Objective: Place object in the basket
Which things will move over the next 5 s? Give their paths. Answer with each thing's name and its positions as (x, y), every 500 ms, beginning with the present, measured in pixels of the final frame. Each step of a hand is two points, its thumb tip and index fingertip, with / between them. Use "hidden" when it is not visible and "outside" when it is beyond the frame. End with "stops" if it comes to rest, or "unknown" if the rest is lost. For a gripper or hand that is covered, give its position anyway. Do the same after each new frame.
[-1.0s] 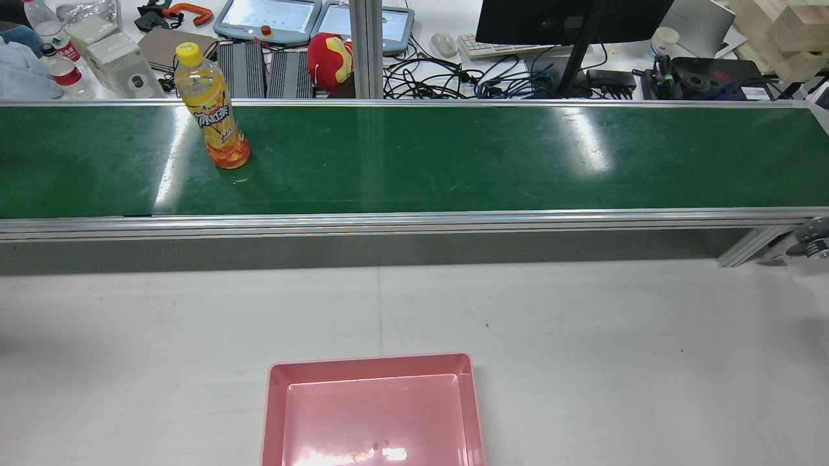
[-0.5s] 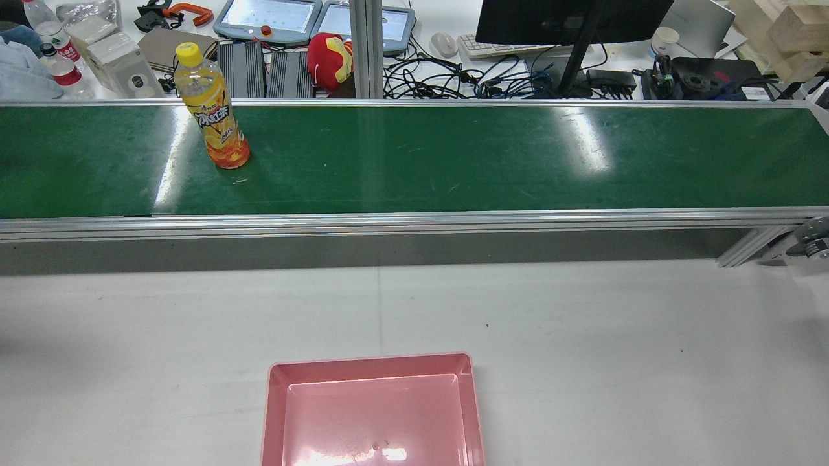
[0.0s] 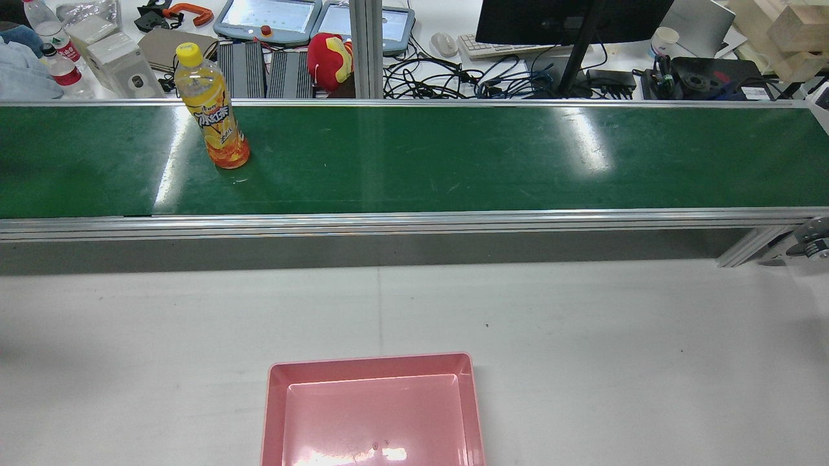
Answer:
orange juice bottle with yellow cap: (212, 110) (212, 110) (212, 110) (212, 110) (212, 110) (212, 110) (214, 113) (224, 118) (295, 199) (341, 291) (349, 323)
five-fingered robot hand: outside (47, 128)/(61, 26) (123, 141)/(140, 44) (180, 137)/(196, 45) (207, 140)/(227, 43) (224, 135)/(232, 44) (234, 110)/(235, 61) (247, 102)/(247, 71) (323, 190)/(328, 155) (370, 287)/(382, 241) (379, 342)/(398, 263)

